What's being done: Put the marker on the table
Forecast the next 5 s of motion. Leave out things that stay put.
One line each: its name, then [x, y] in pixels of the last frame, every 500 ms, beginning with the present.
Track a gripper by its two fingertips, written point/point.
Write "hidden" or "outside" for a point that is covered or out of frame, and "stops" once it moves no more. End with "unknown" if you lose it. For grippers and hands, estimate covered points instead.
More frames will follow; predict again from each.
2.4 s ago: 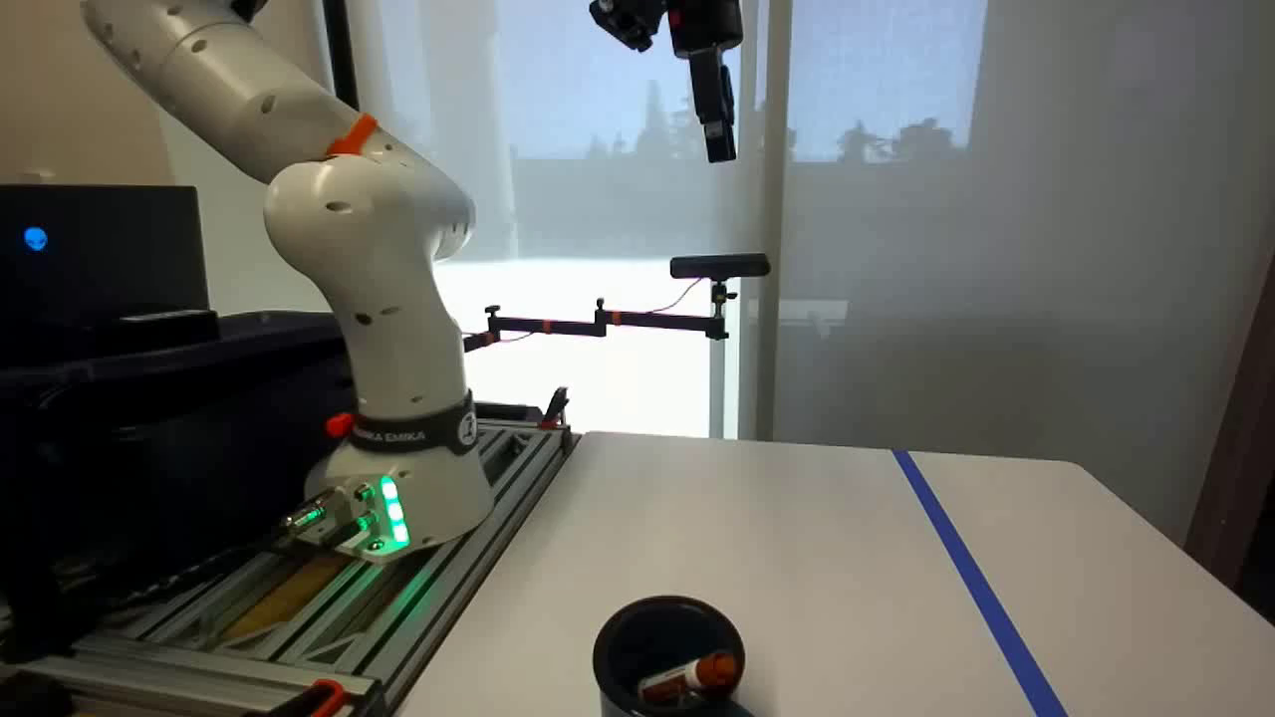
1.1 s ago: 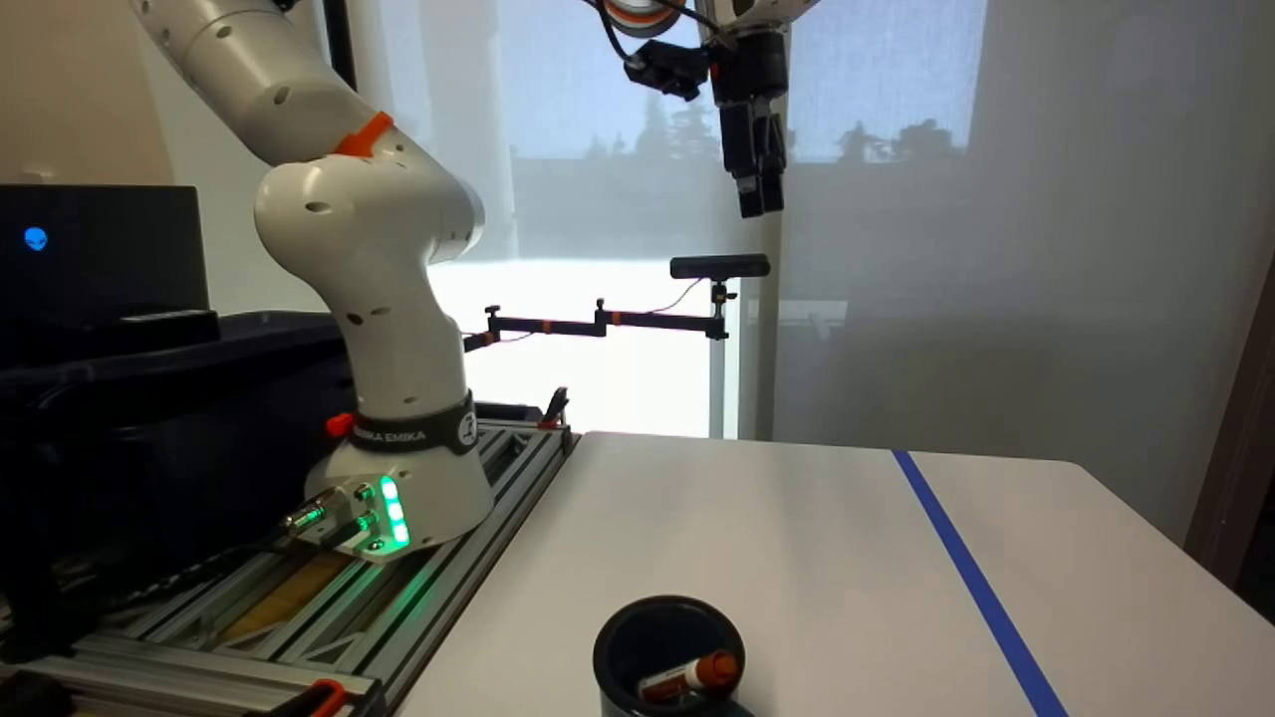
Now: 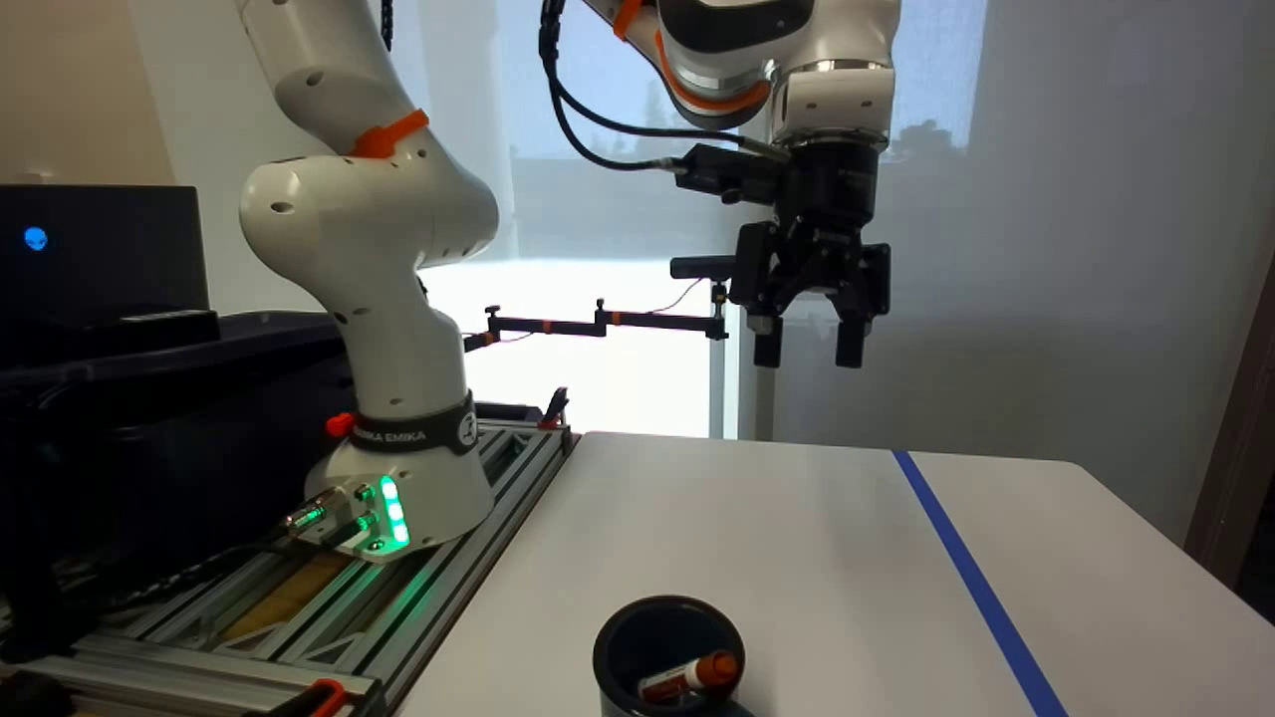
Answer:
gripper: [770, 369]/[845, 370] [739, 451]/[812, 440] [791, 548]/[867, 509] [772, 564]/[848, 524] [700, 626]/[779, 568] [721, 680]/[790, 598] [679, 690]/[748, 609] [653, 665]/[729, 594] [638, 669]/[716, 599] [639, 675]/[697, 623] [646, 680]/[701, 633]

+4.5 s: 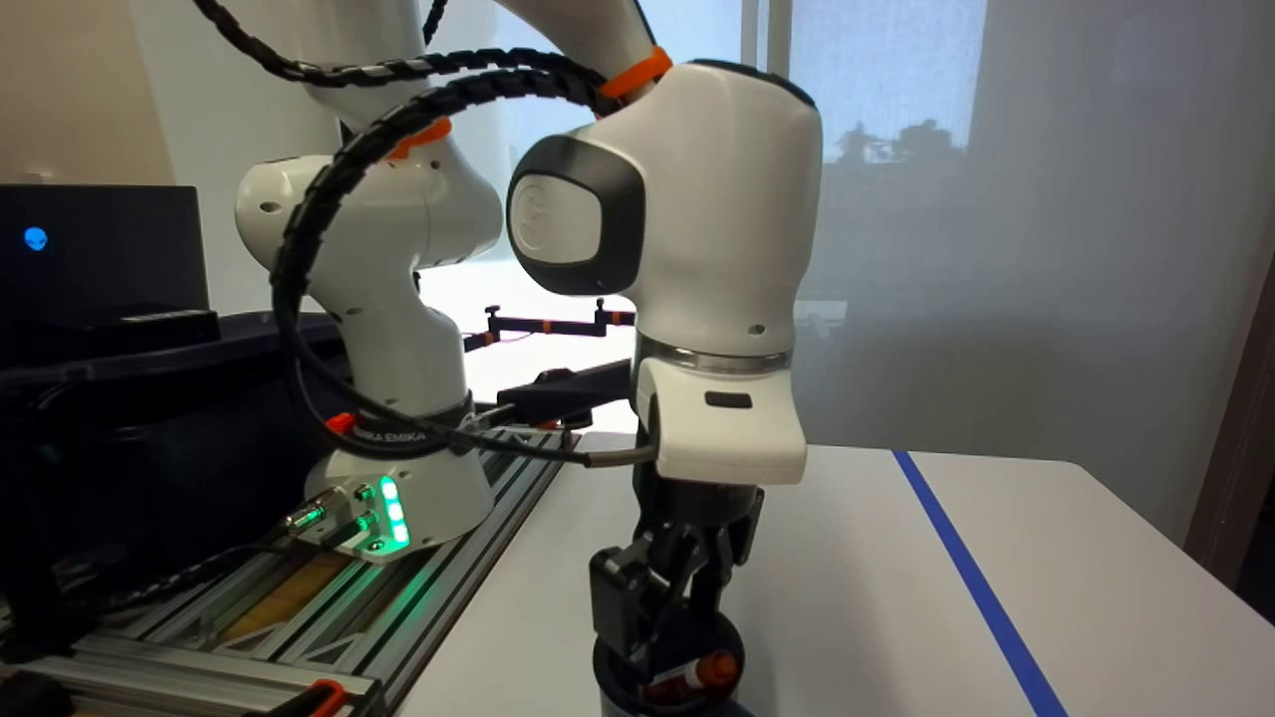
white marker with red-orange cap: [687, 679] [687, 679] [687, 679] [688, 679] [686, 656] [698, 593] [755, 521] [795, 500] [803, 584] [810, 667] [834, 689]
gripper: [639, 676]/[697, 624] [647, 682]/[702, 635] [660, 701]/[702, 660] [670, 700]/[690, 678] [675, 678]/[690, 661] [680, 600]/[695, 585] [749, 498]/[761, 486] [787, 503]/[800, 492] [778, 584]/[792, 573] [800, 683]/[814, 669] [836, 710]/[847, 693]

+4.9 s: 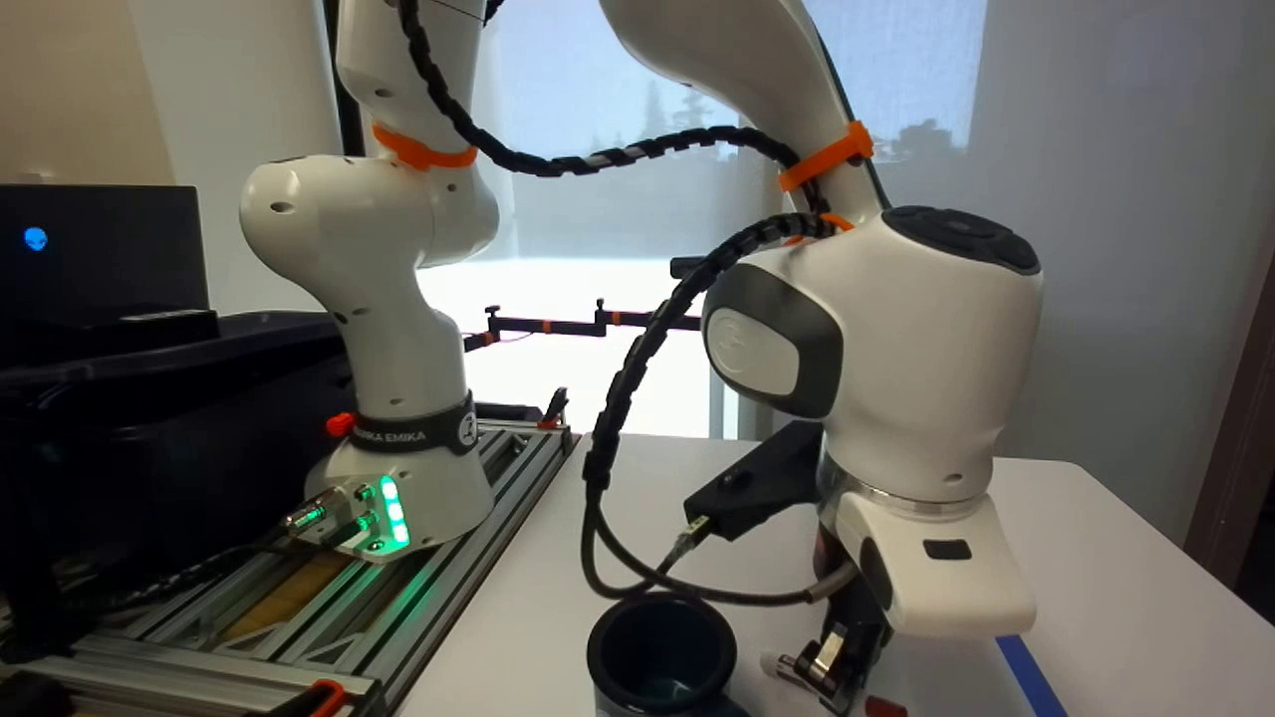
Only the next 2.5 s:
gripper: [832, 708]/[843, 691] outside/[839, 679] [799, 695]/[827, 615] [801, 611]/[806, 543] [738, 552]/[750, 493] [749, 541]/[759, 484]

